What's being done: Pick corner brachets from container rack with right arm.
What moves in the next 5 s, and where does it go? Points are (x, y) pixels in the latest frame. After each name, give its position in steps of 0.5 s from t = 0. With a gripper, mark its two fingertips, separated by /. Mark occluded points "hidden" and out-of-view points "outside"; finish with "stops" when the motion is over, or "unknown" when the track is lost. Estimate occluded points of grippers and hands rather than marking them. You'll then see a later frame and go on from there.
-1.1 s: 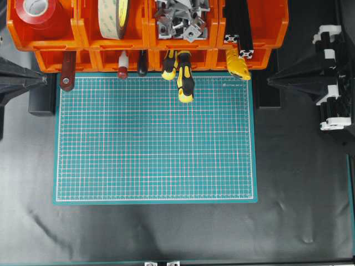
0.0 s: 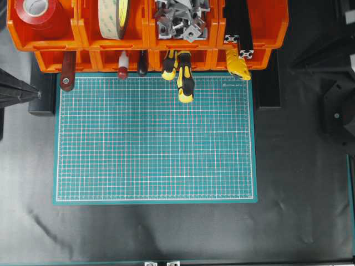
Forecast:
metal corner bracket: (168, 14) (168, 14) (168, 14) (168, 14) (168, 14) (168, 14) (170, 13) (171, 12) (176, 11) (194, 13) (211, 32)
left gripper: (41, 94)/(41, 96) (33, 93)/(33, 95) (32, 93)/(32, 95) (32, 93)/(32, 95) (32, 93)/(32, 95) (32, 93)/(32, 95) (32, 93)/(32, 95) (31, 93)/(31, 95) (31, 92)/(31, 95) stops
right gripper: (290, 66)/(290, 68) (257, 29)/(257, 31) (216, 16)/(216, 18) (194, 10)/(187, 27) (178, 3)/(171, 20) (174, 3)/(167, 18) (175, 4)/(169, 17) (175, 6)/(171, 15) (180, 7)/(177, 15) (197, 9)/(194, 17) (214, 28)/(211, 36)

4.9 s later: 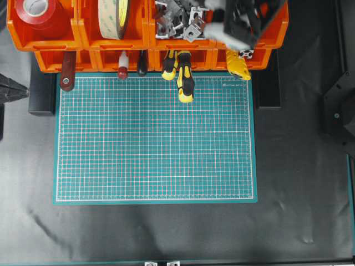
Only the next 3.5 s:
metal corner bracket: (207, 14) (222, 90) (196, 158) (158, 155) (154, 154) hidden (145, 154) (146, 155)
metal corner bracket: hidden (224, 98) (196, 165) hidden hidden hidden hidden (160, 160)
left gripper: (29, 92)/(29, 94) (25, 90)/(25, 93) (7, 99)/(7, 102) stops
right gripper: (211, 10)/(208, 18) (224, 88)/(223, 97) (199, 156)/(198, 165) (160, 151)/(160, 161) (156, 150)/(156, 160) (156, 148)/(156, 163) (165, 138)/(163, 169) (176, 136)/(173, 167)

